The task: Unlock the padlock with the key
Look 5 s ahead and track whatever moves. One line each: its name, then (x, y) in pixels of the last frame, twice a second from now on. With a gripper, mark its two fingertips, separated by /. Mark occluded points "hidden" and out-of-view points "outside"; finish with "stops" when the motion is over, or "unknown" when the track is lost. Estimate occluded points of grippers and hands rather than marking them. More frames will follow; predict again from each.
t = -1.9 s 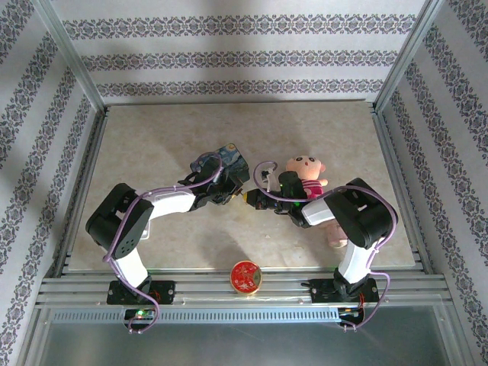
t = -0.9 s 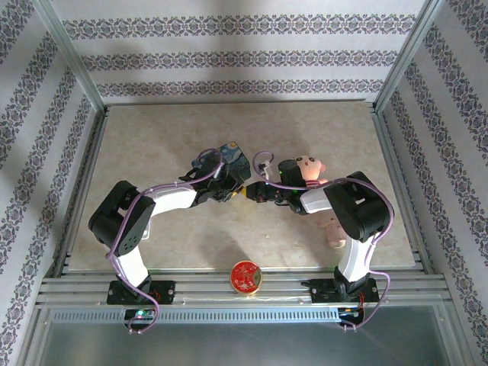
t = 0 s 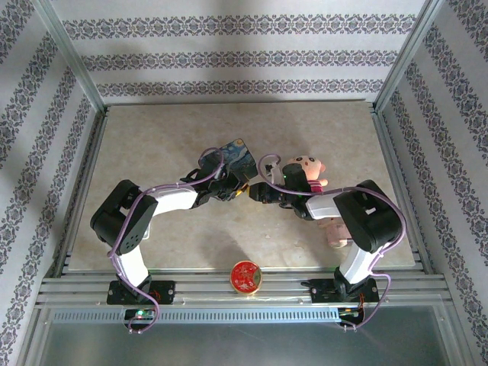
robot's left gripper: (244, 188)/(247, 184) (244, 189)/(248, 184) (244, 188)/(248, 184) (244, 188)/(248, 184) (244, 188)/(248, 184) (244, 188)/(248, 184) (247, 195)/(257, 180) (243, 193)/(251, 181) (237, 189)/(246, 178) (236, 184)/(241, 178) (235, 183)/(238, 180)

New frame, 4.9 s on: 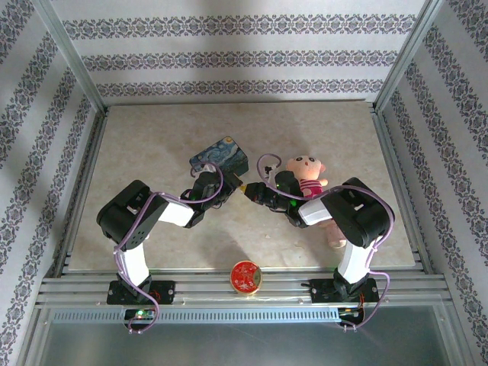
blue Starry Night tin box: (220, 161) (222, 162) (224, 163) (227, 163) (230, 163) (230, 164) (228, 163) (228, 163) (227, 163) (224, 164) (222, 165)
robot's left gripper: (235, 183)/(238, 180) (236, 186)/(238, 183) (237, 187)/(238, 185) (239, 189)/(240, 188) (239, 190)/(241, 189) (239, 190)/(240, 189) (238, 190)/(239, 189) (239, 190)/(240, 189) (239, 190)/(241, 189) (236, 194)/(244, 188) (229, 200)/(245, 187)
robot's right gripper: (243, 189)/(243, 189) (244, 191)/(245, 192) (246, 195)/(249, 196) (243, 197)/(248, 196) (240, 203)/(247, 199) (240, 198)/(247, 194) stops

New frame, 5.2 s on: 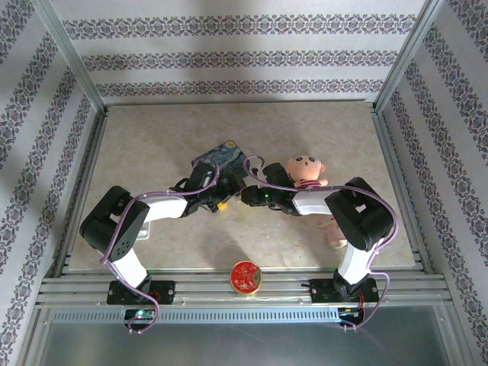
robot's left gripper: (227, 201)/(244, 188) (212, 201)/(232, 189) (177, 188)/(202, 180) (160, 191)/(185, 180) (164, 190)/(188, 180) (168, 191)/(192, 180) (172, 181)/(195, 170) (180, 179)/(203, 169) stops
robot's right gripper: (241, 196)/(244, 196) (242, 192)/(248, 192) (243, 193)/(253, 191) (242, 191)/(256, 189) (238, 192)/(263, 188) (235, 191)/(259, 186) (233, 195)/(249, 192) (233, 195)/(249, 191) (236, 193)/(246, 191) stops

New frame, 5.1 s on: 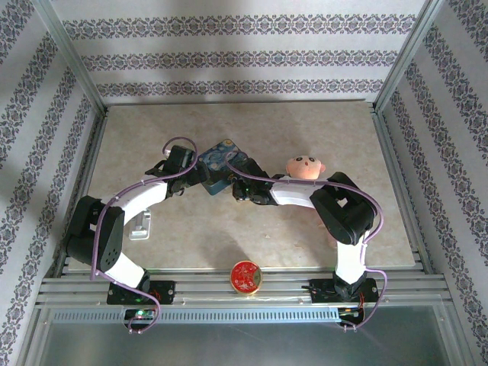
blue Starry Night tin box: (221, 166) (220, 165) (219, 165) (218, 165) (217, 165) (217, 165) (217, 165) (215, 164) (213, 161) (210, 157) (215, 156)
small black padlock: (236, 187) (236, 185) (235, 183) (236, 182) (236, 180) (236, 178) (237, 175) (240, 176) (245, 182) (249, 188) (249, 195)
silver key on a ring: (240, 197) (239, 196) (236, 195) (235, 193) (235, 191) (235, 188) (235, 184) (239, 184) (247, 190) (253, 195) (254, 200)
robot's left gripper: (178, 180)/(202, 173) (178, 180)/(202, 173) (177, 181)/(202, 173) (177, 182)/(202, 174) (178, 182)/(203, 175) (179, 183)/(203, 175) (179, 183)/(203, 175) (179, 183)/(203, 175) (182, 179)/(195, 174) (179, 165)/(191, 160) (186, 150)/(197, 145)
robot's right gripper: (237, 191)/(242, 191) (235, 189)/(239, 190) (232, 188)/(236, 189) (235, 185)/(239, 187) (234, 183)/(237, 185) (233, 178)/(236, 180) (235, 175)/(238, 178) (235, 173)/(238, 176) (245, 178)/(248, 181) (247, 192)/(252, 193) (249, 199)/(253, 200)

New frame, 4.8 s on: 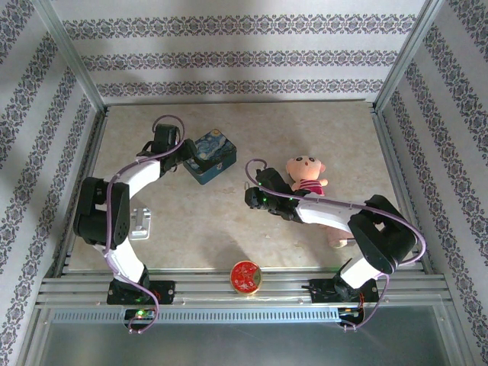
blue Starry Night tin box: (210, 156) (222, 156) stops
small black padlock: (249, 193) (249, 197) (249, 196) (261, 202) stops
robot's left gripper: (179, 155)/(191, 149) (198, 145)/(207, 139) (190, 146)/(203, 135) (167, 156)/(185, 142) (145, 174)/(167, 161) (136, 181)/(160, 168) (126, 187)/(151, 174) (120, 193)/(146, 181) (123, 189)/(151, 181) (133, 180)/(160, 177) (146, 171)/(171, 171)
robot's right gripper: (249, 196)/(253, 196) (249, 201)/(253, 201) (248, 199)/(252, 199) (259, 203)/(263, 203) (261, 205)/(268, 205) (256, 205)/(270, 204) (269, 185)/(290, 185) (315, 180)/(344, 186) (343, 183)/(371, 194) (342, 176)/(370, 186) (332, 169)/(359, 176)

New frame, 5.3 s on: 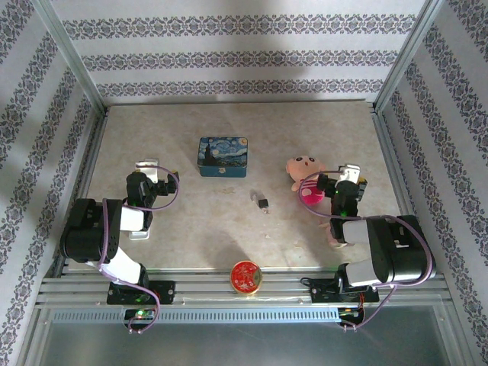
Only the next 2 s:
robot's right gripper: (328, 171)/(354, 177) (320, 164)/(346, 167) stops

